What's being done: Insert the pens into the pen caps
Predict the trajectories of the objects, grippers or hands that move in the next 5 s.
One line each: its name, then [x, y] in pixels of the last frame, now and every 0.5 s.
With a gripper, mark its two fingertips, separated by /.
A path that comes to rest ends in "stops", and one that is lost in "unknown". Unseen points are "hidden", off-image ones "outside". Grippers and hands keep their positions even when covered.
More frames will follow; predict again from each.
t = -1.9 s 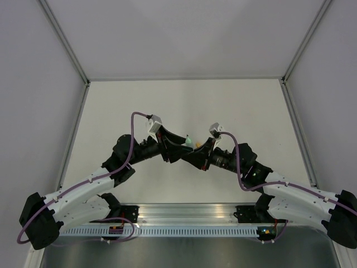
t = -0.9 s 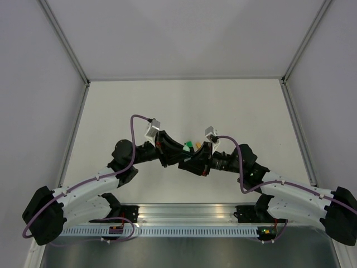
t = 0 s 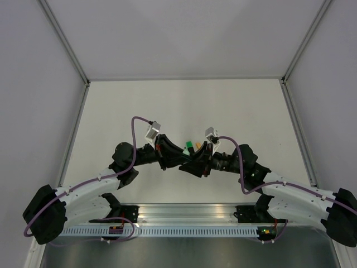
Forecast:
pale green highlighter pen: [189, 160] [187, 155] [199, 142] [201, 142] [201, 142] [201, 142] [200, 142] [187, 151] [176, 162] [175, 161] [176, 159]
translucent green pen cap: hidden hidden [121, 170] [121, 170] [121, 170] [121, 169] [122, 168] [133, 144] [155, 134] [164, 135] [168, 142]
robot's left gripper: [193, 156]/[193, 157] [188, 142]/[193, 150] [144, 145]/[154, 133] [124, 171]/[128, 156] [121, 174]/[123, 161] [121, 177]/[122, 167] [122, 170]/[122, 167] [128, 149]/[129, 146] [152, 130]/[154, 129] [163, 134]/[165, 133] [167, 140]/[169, 140]
robot's right gripper: [179, 166]/[180, 162] [180, 162]/[181, 161] [193, 148]/[194, 147] [194, 149]/[196, 148] [195, 148]/[196, 148] [195, 148]/[196, 148] [194, 149]/[195, 148] [184, 157]/[185, 156] [171, 171]/[172, 169] [171, 167]/[172, 166] [172, 164]/[173, 163]

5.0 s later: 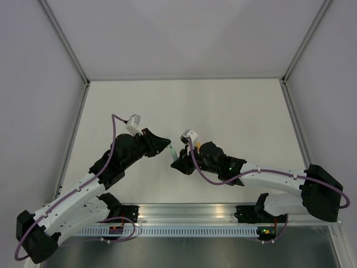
pale green highlighter pen: [176, 159] [175, 157] [174, 158] [174, 158] [174, 158] [175, 159] [176, 163] [177, 167] [177, 170] stops
translucent green pen cap: [168, 142] [167, 142] [166, 142] [166, 142] [170, 147] [171, 148] [172, 152] [172, 155] [172, 159] stops
robot's left gripper: [167, 141]/[169, 141] [166, 141]/[168, 140] [164, 141]/[167, 140] [165, 141]/[167, 140] [169, 145]/[172, 144] [170, 147]/[173, 146] [168, 151]/[178, 152] [168, 142]/[176, 148] [173, 142]/[177, 151] [179, 150]/[181, 155] [181, 156]/[181, 158]
robot's right gripper: [172, 164]/[173, 163] [171, 163]/[173, 162] [171, 164]/[172, 163] [171, 164]/[172, 163] [171, 164]/[172, 163] [172, 164]/[174, 163] [173, 161]/[175, 160] [172, 167]/[173, 165] [171, 176]/[172, 175] stops

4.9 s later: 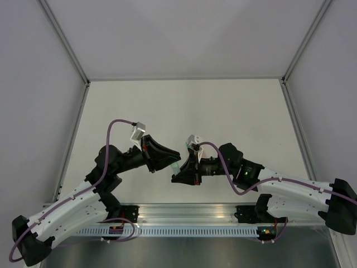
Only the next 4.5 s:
pale green highlighter pen: [178, 172] [177, 168] [172, 160] [170, 153] [179, 150] [183, 151] [180, 150] hidden hidden [182, 156]
translucent green pen cap: [173, 161] [168, 156] [162, 147] [164, 141] [174, 139] [180, 142] [177, 142] hidden hidden [181, 148]
robot's left gripper: [181, 155]/[181, 157] [177, 151]/[177, 154] [171, 144]/[171, 147] [176, 143]/[178, 148] [173, 148]/[181, 157] [148, 135]/[165, 133] [132, 142]/[147, 136] [128, 139]/[143, 133] [129, 140]/[144, 133] [146, 140]/[159, 138]
robot's right gripper: [172, 178]/[172, 176] [173, 174]/[173, 172] [167, 167]/[167, 165] [166, 161]/[166, 160] [175, 156]/[176, 155] [181, 160]/[182, 159] [178, 161]/[179, 161] [179, 161]/[181, 161] [178, 159]/[183, 158] [186, 136]/[206, 132]

